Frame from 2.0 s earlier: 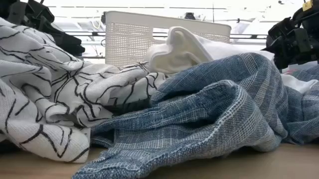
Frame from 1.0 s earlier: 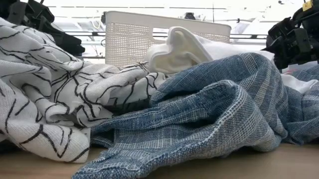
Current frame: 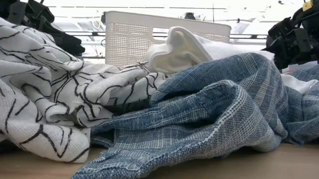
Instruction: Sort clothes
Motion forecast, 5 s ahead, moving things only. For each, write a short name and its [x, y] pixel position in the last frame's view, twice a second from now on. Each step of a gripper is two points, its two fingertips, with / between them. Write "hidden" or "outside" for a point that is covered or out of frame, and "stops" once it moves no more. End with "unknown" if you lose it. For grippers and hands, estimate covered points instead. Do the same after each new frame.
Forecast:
robot's left gripper: [86, 50]/[82, 43] [86, 50]/[82, 43] [86, 50]/[82, 43] [86, 49]/[82, 42] [88, 31]/[84, 20] outside outside outside [141, 16]/outside [165, 10]/[163, 2] [162, 37]/[158, 30]
robot's right gripper: [244, 60]/[239, 65] [244, 60]/[239, 65] [244, 60]/[239, 65] [244, 59]/[239, 64] [243, 32]/[238, 42] outside/[239, 12] outside outside outside outside outside

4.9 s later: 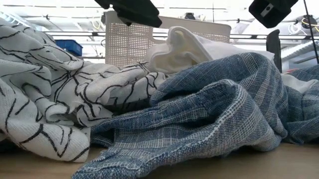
cream white cloth: [199, 54] [199, 54] [205, 37] [209, 24] hidden [162, 13] [157, 43] [157, 59] hidden hidden hidden
robot's left gripper: [162, 27]/[158, 20] [163, 55]/[159, 52] [179, 11]/[178, 11] outside outside outside [153, 13]/[153, 13] [151, 24]/[154, 22] [159, 8]/[163, 2] outside [185, 6]/outside

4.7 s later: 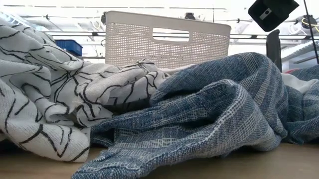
plain white cloth: [249, 80] [249, 80] [249, 80] [249, 80] [249, 80] [249, 80] [227, 54] hidden hidden [147, 5] hidden
robot's left gripper: outside [184, 40]/[191, 34] [182, 84]/[189, 86] [188, 60]/[192, 60] [178, 77]/[179, 77] [180, 77]/[181, 77] [214, 18]/[215, 18] outside outside outside [151, 18]/[151, 18]
robot's right gripper: outside outside outside outside/[264, 8] outside/[264, 7] outside/[262, 11] [276, 33]/[254, 52] [272, 29]/[250, 48] stops

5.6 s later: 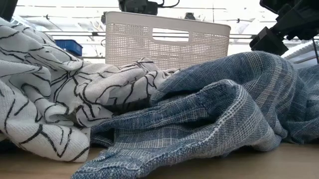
white garment with black line pattern: [62, 91] [62, 91] [62, 91] [62, 91] [62, 91] [66, 85] [77, 69] [94, 80] [95, 85] stops
robot's left gripper: [143, 44]/[143, 44] [145, 36]/[146, 33] outside outside [112, 11]/[110, 1] outside outside outside outside outside outside
robot's right gripper: [273, 33]/[252, 52] [273, 34]/[253, 54] outside/[239, 13] outside/[183, 8] [109, 17]/[112, 36] [78, 91]/[89, 93] [138, 33]/[138, 33] outside outside outside outside

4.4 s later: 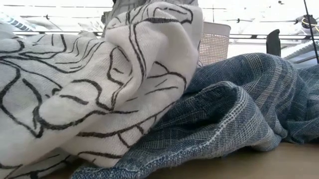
white garment with black line pattern: [96, 87] [96, 87] [98, 84] [97, 85] [97, 87] [93, 77] [101, 65] [107, 64] [115, 66] [129, 61] [143, 55]
robot's right gripper: outside outside outside outside [204, 23]/[166, 26] [143, 38]/[141, 37] outside outside outside outside outside

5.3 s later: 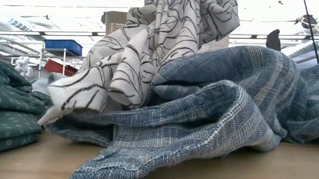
white garment with black line pattern: [147, 54] [147, 55] [144, 43] [129, 15] [130, 11] [145, 26] [160, 42] [158, 57] [157, 68] [157, 73] [157, 78]
robot's left gripper: outside outside outside outside outside outside outside [163, 24]/[163, 23] [166, 42]/[167, 41] [162, 35]/[164, 29] [163, 20]/[165, 11]
robot's right gripper: outside outside outside outside/[262, 6] [268, 35]/[262, 38] [269, 32]/[262, 36] [277, 34]/[269, 39] [277, 33]/[269, 39] [276, 33]/[268, 38] [276, 33]/[268, 38] [272, 32]/[265, 37]

